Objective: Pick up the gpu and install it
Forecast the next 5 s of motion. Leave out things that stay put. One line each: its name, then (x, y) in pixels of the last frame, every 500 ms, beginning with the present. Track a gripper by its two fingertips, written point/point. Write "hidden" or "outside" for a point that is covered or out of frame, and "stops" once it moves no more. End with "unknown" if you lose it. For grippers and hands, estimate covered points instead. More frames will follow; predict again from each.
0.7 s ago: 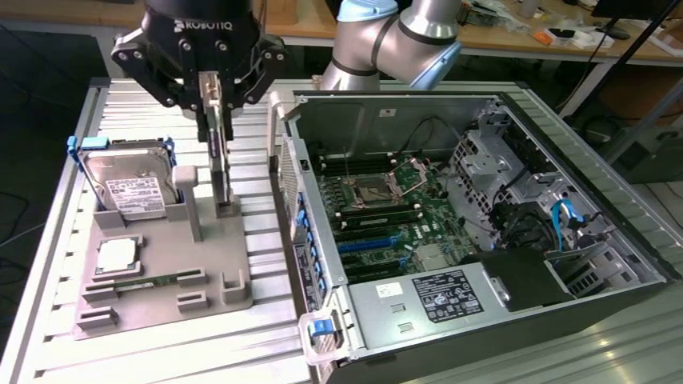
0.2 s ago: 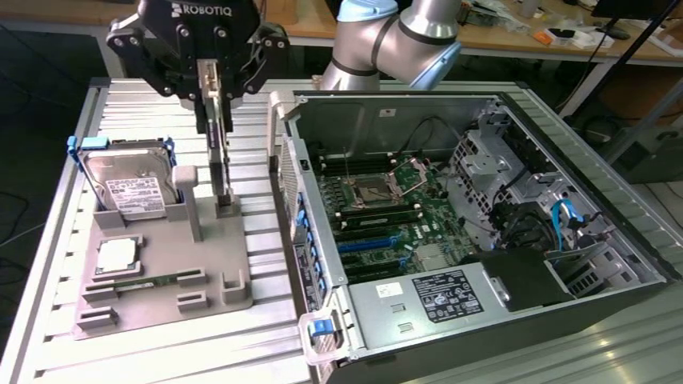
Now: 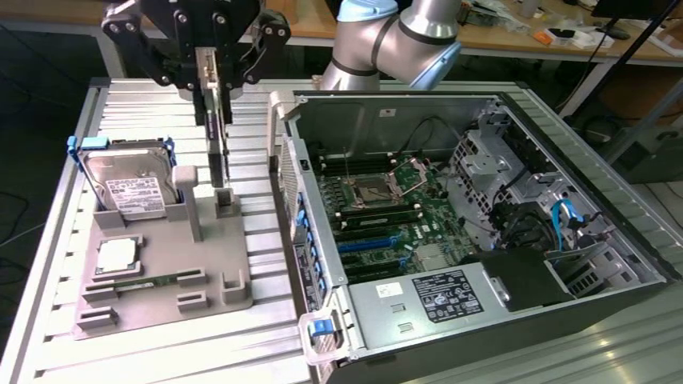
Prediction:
graphics card: (215, 122) (229, 118) (247, 116) (272, 117) (295, 119) (313, 119) (331, 120) (350, 120) (367, 121) (384, 121) (399, 121)
gripper: (226, 119)/(206, 120) (230, 113)/(210, 114) (254, 113)/(236, 114) (278, 112)/(260, 113) (302, 112)/(285, 113) (322, 112)/(305, 113) (339, 111)/(323, 112) (353, 111)/(338, 112) (370, 111)/(355, 112) (387, 110)/(373, 111) (404, 110)/(390, 111)

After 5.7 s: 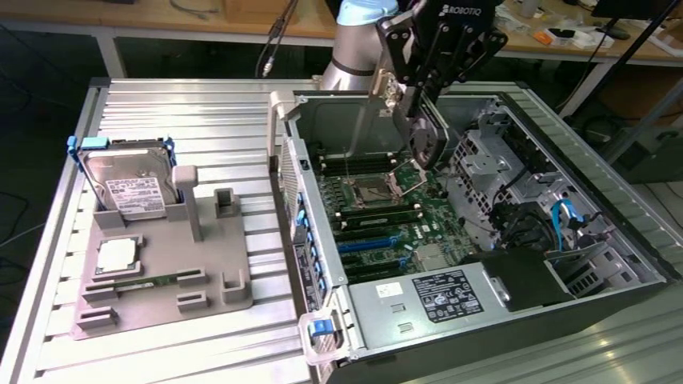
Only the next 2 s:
graphics card: (417, 121) (430, 121) (442, 121) stops
gripper: (423, 111)/(409, 111) (438, 111)/(425, 112) (449, 111)/(437, 112) stops

